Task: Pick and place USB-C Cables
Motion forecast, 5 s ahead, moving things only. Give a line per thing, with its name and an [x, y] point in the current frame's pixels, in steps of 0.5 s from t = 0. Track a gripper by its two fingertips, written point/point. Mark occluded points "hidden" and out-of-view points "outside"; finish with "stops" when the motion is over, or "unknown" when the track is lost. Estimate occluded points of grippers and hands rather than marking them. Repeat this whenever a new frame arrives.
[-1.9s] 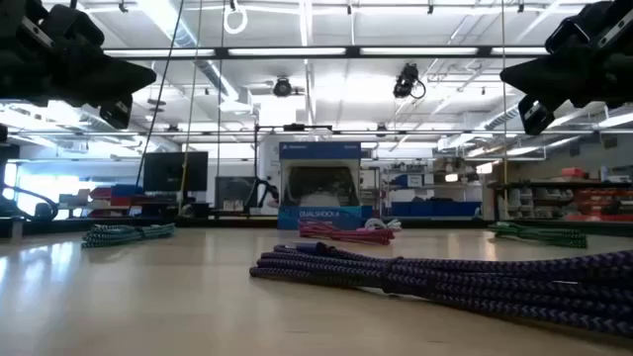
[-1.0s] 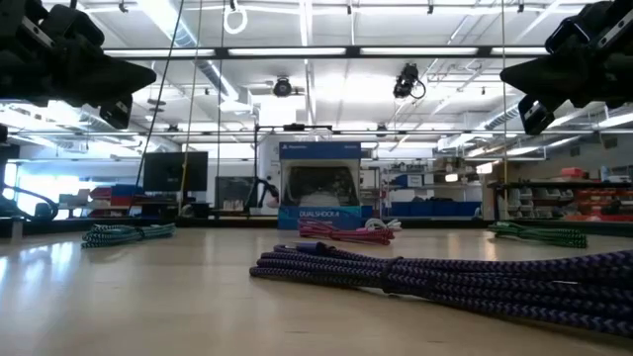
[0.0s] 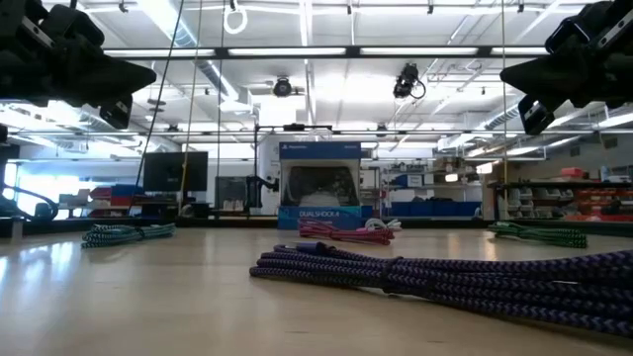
teal braided cable bundle: [128, 234] [128, 234] [128, 234] [128, 234] [128, 234] [128, 234] [127, 235] [121, 235] [131, 219] [202, 150] [272, 81]
robot's left gripper: [155, 79]/[153, 76] [155, 79]/[153, 76] [160, 96]/[158, 87] [146, 181]/[165, 157] [146, 205]/[175, 197] [136, 239]/[170, 234] [128, 243]/[155, 243] [127, 245]/[141, 246] [168, 233]/[170, 233] [302, 107]/[304, 105] [338, 42]/[339, 38]
robot's right gripper: [503, 73]/[502, 74] [503, 73]/[502, 75] [503, 68]/[502, 70] [496, 37]/[495, 39] [492, 37]/[491, 39] [488, 49]/[487, 51] [487, 52]/[487, 54] [486, 57]/[486, 60] [486, 61]/[485, 63] [486, 67]/[485, 70] [477, 67]/[473, 74]

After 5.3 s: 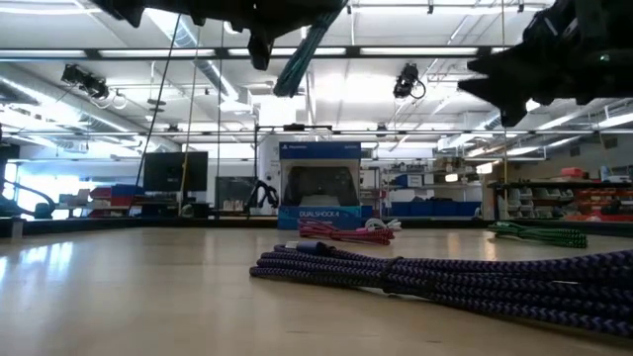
teal braided cable bundle: [315, 40] [312, 46] [306, 58] [299, 67] [340, 72] [453, 55] [586, 26] hidden hidden hidden hidden
robot's left gripper: [338, 11]/[339, 7] [333, 26]/[333, 22] [330, 39]/[330, 35] [328, 45]/[329, 41] [329, 45]/[330, 37] [320, 30]/[322, 14] [318, 27]/[320, 9] [316, 23]/[317, 4] [308, 48]/[311, 30] [311, 23]/[312, 3] [315, 21]/[317, 3]
robot's right gripper: [465, 68]/[456, 85] [395, 29]/[388, 54] [345, 0]/[342, 29] [321, 8]/[323, 33] [328, 37]/[328, 39] [418, 20]/[417, 22] outside outside outside outside/[631, 58] [513, 93]/[520, 110]

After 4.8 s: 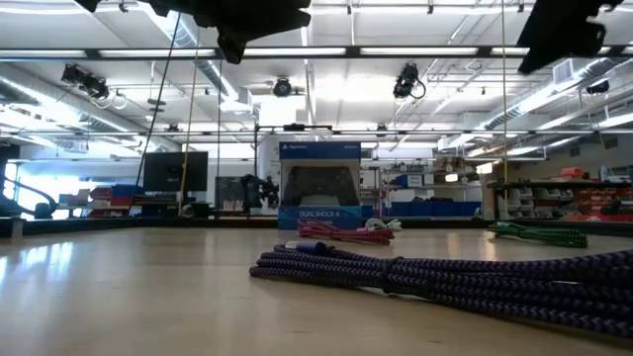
green braided cable bundle: [538, 234] [538, 234] [538, 234] [538, 234] [538, 234] [538, 234] [540, 233] [545, 231] [546, 227] [545, 191] [564, 132]
robot's left gripper: [310, 21]/[311, 2] [319, 2]/outside outside outside [351, 32]/[352, 18] [350, 18]/[353, 4] [349, 35]/[352, 22] [349, 38]/[351, 25] [348, 43]/[351, 30] [339, 80]/[344, 69] [330, 92]/[337, 83]
robot's right gripper: [522, 50]/[524, 75] [497, 114]/[508, 127] [440, 85]/[441, 106] [449, 169]/[460, 178] [488, 194]/[498, 195] [496, 213]/[505, 213] [505, 230]/[515, 228] [512, 241]/[517, 238] [510, 230]/[510, 230] [507, 205]/[507, 205] [567, 109]/[567, 110]

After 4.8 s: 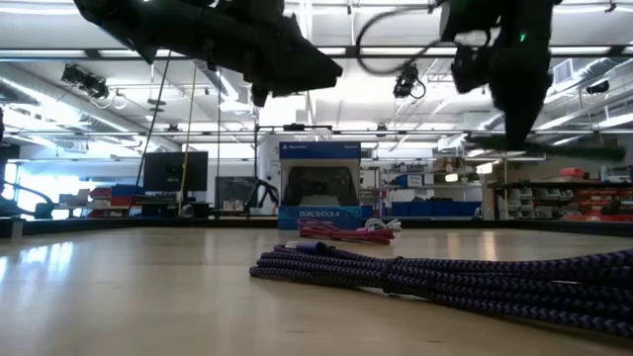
green braided cable bundle: [545, 149] [593, 105] hidden hidden hidden hidden hidden hidden hidden hidden hidden
robot's left gripper: [335, 86]/[342, 75] [330, 92]/[337, 84] [330, 90]/[337, 84] [333, 87]/[340, 79] [335, 85]/[342, 77] [335, 85]/[342, 76] [326, 81]/[332, 72] [314, 71]/[320, 63] [278, 90]/[282, 85] [243, 128]/[246, 128] [244, 128]/[247, 128]
robot's right gripper: [513, 149]/[513, 149] outside outside outside outside outside outside [566, 84]/[563, 102] [417, 154]/[424, 161] [364, 211]/[374, 213] [360, 239]/[369, 237]

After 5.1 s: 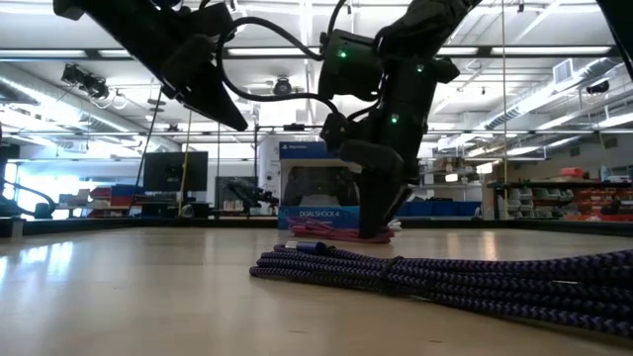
red braided cable bundle: [341, 232] [366, 232] [450, 168] [515, 123] [563, 100] [586, 110] [609, 120] [623, 126] hidden hidden hidden
robot's left gripper: [244, 128]/[248, 128] [245, 127]/[249, 126] [251, 120]/[256, 119] [260, 111]/[265, 108] [286, 89]/[290, 81] [290, 71]/[292, 59] [287, 54]/[286, 39] [286, 54]/[286, 38] [286, 53]/[287, 36] [281, 46]/[281, 27] [276, 39]/[276, 19]
robot's right gripper: [364, 240]/[371, 238] [403, 236]/[404, 235] [492, 156]/[492, 156] [601, 81]/[601, 82] outside outside outside outside outside outside outside

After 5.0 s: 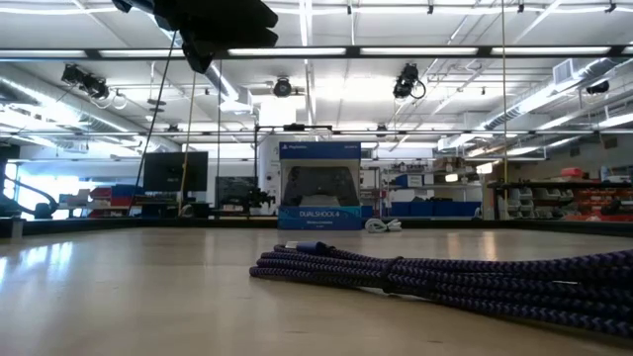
robot's left gripper: [276, 39]/[276, 19] [275, 30]/[276, 9] [279, 22]/[279, 1] [281, 23]/[281, 2] [281, 23]/[281, 2] [286, 29]/[288, 11] [301, 7]/outside [299, 11]/outside [297, 16]/outside [299, 30]/[302, 15] [301, 37]/[304, 23]
robot's right gripper: outside outside outside outside outside outside outside [500, 111]/[496, 109] [404, 143]/[403, 140] [382, 158]/[380, 155] [383, 213]/[377, 207]

